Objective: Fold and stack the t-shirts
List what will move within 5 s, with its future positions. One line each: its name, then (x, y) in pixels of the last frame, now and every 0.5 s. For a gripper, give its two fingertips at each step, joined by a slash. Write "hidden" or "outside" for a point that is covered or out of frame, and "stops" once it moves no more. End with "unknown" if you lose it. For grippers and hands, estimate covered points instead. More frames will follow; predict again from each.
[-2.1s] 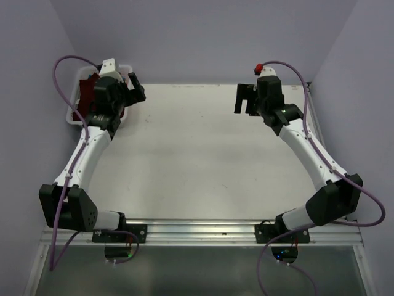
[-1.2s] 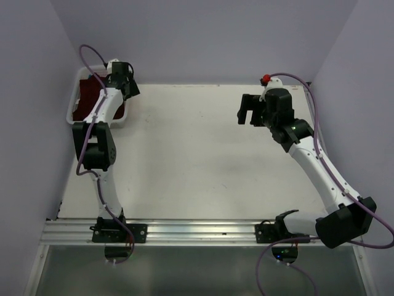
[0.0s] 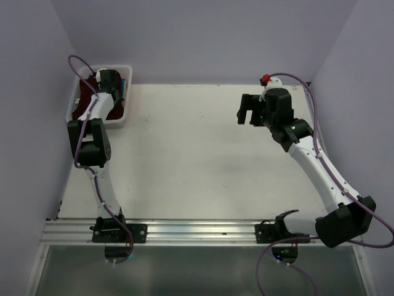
dark red t-shirt: (98, 99) (110, 97) (122, 96) (175, 96) (183, 96) (191, 111) (199, 137) (202, 155) stops
robot's left gripper: (115, 104)/(115, 104) (107, 86)/(108, 86) (125, 86)/(125, 86) (167, 87)/(167, 87) (169, 87)/(169, 87) (182, 101)/(182, 101) (187, 134)/(202, 141) (166, 131)/(188, 138) (151, 128)/(174, 128) (147, 130)/(170, 130) (147, 131)/(169, 130)
robot's right gripper: (239, 114)/(261, 113) (237, 115)/(258, 115) (237, 114)/(258, 114) (242, 114)/(264, 116) (245, 114)/(268, 117) (246, 115)/(268, 118) (248, 114)/(270, 118) (225, 110)/(245, 111) (183, 139)/(199, 134) (185, 140)/(198, 135) (196, 144)/(196, 144)

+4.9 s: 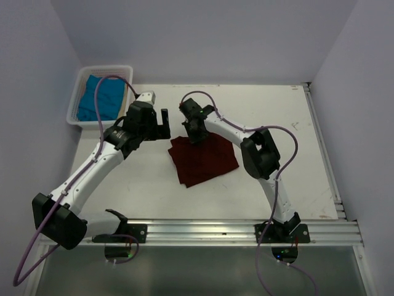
dark red t-shirt: (203, 157) (208, 159) (214, 165) (221, 173) (222, 174) (220, 171) (203, 144) (178, 130) (181, 125) (178, 134) (176, 144)
robot's left gripper: (147, 131)/(169, 130) (150, 133)/(171, 132) (164, 137)/(183, 137) (184, 128)/(201, 128) (207, 139)/(218, 142) (208, 141)/(208, 141) (188, 107)/(188, 107) (173, 110)/(173, 110) (166, 96)/(166, 96) (161, 120)/(161, 120) (149, 126)/(149, 126)
robot's right gripper: (195, 143)/(195, 143) (206, 136)/(206, 136) (237, 155)/(237, 155) (234, 176)/(254, 169) (228, 165)/(248, 159) (230, 159)/(249, 153) (234, 149)/(251, 146) (218, 144)/(232, 142) (211, 137)/(225, 135) (203, 132)/(218, 131) (180, 135)/(192, 132)

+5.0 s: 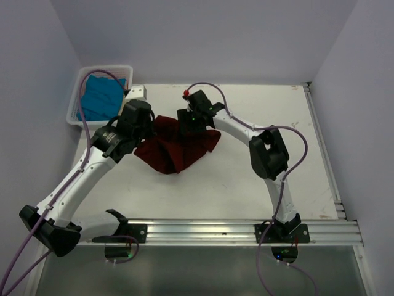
dark red t-shirt: (175, 144) (174, 148) (174, 151) (177, 156) (180, 157) (182, 158) (182, 158) (185, 159) (196, 161) (204, 162) (199, 153)
robot's left gripper: (149, 126)/(149, 126) (147, 131)/(147, 131) (143, 135)/(143, 135) (140, 157)/(143, 156) (148, 149)/(168, 147) (171, 155)/(185, 158) (157, 156)/(171, 158) (161, 161)/(161, 161) (151, 140)/(151, 140) (142, 140)/(142, 140) (143, 150)/(143, 150)
robot's right gripper: (180, 135)/(192, 132) (168, 136)/(178, 134) (180, 141)/(180, 141) (207, 126)/(207, 126) (227, 133)/(227, 133) (231, 135)/(231, 135) (233, 136)/(233, 136) (236, 137)/(236, 137) (257, 131)/(257, 131) (267, 133)/(267, 133) (269, 134)/(269, 134)

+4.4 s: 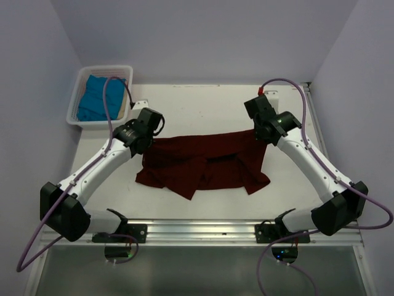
dark red t-shirt: (204, 163) (199, 155) (194, 146) (193, 145) (198, 154) (203, 160) stops
robot's left gripper: (142, 139)/(142, 139) (144, 151)/(144, 151) (135, 121)/(135, 121) (122, 98)/(122, 98) (125, 110)/(125, 110) (146, 138)/(146, 138) (136, 123)/(155, 116) (150, 157)/(168, 152) (149, 180)/(154, 178) (144, 183)/(150, 180) (150, 172)/(150, 172)
robot's right gripper: (267, 133)/(267, 133) (269, 134)/(269, 134) (268, 134)/(268, 134) (270, 133)/(270, 133) (272, 131)/(272, 131) (273, 130)/(273, 130) (268, 130)/(268, 130) (257, 128)/(277, 131) (255, 129)/(274, 131) stops

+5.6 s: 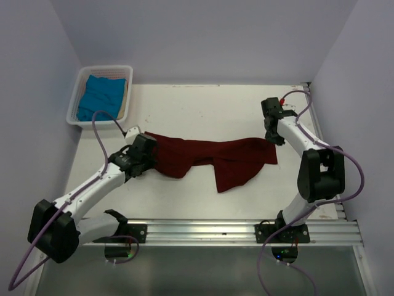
dark red t-shirt: (205, 159) (206, 158) (206, 159) (205, 159) (205, 155) (206, 149) (211, 145) (208, 130) (181, 174) (200, 171) (209, 155)
robot's left gripper: (150, 162)/(150, 162) (150, 153)/(150, 153) (149, 154)/(149, 154) (146, 145)/(146, 145) (135, 116)/(135, 116) (96, 95)/(96, 95) (99, 52)/(99, 52) (119, 67)/(119, 67) (28, 155)/(28, 155) (141, 88)/(141, 88) (143, 97)/(143, 97)
robot's right gripper: (276, 143)/(279, 144) (269, 158)/(281, 164) (273, 159)/(273, 159) (277, 152)/(277, 152) (281, 118)/(281, 118) (316, 100)/(316, 100) (314, 58)/(314, 58) (308, 74)/(308, 74) (371, 135)/(371, 135) (282, 99)/(282, 99) (271, 105)/(271, 105)

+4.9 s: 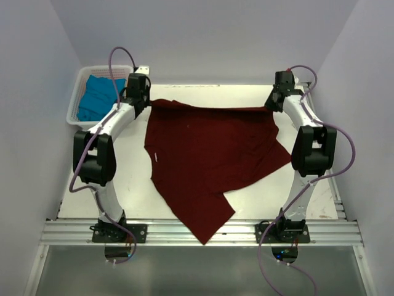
dark red t-shirt: (209, 156) (209, 147) (210, 149) (210, 149) (210, 148) (207, 146) stops
robot's left gripper: (143, 100)/(143, 100) (145, 81)/(145, 81) (131, 77)/(151, 74) (170, 126)/(170, 126) (170, 142)/(170, 142) (152, 126)/(152, 126) (159, 124)/(163, 123) (160, 149)/(171, 148) (160, 153)/(171, 152) (159, 158)/(170, 157) (158, 159)/(169, 158)
robot's right gripper: (270, 108)/(270, 108) (272, 93)/(272, 94) (262, 84)/(276, 95) (273, 111)/(273, 111) (277, 135)/(277, 135) (279, 149)/(279, 149) (282, 160)/(283, 160) (285, 164)/(287, 165) (287, 162)/(293, 165) (292, 162)/(297, 166) (293, 163)/(293, 163)

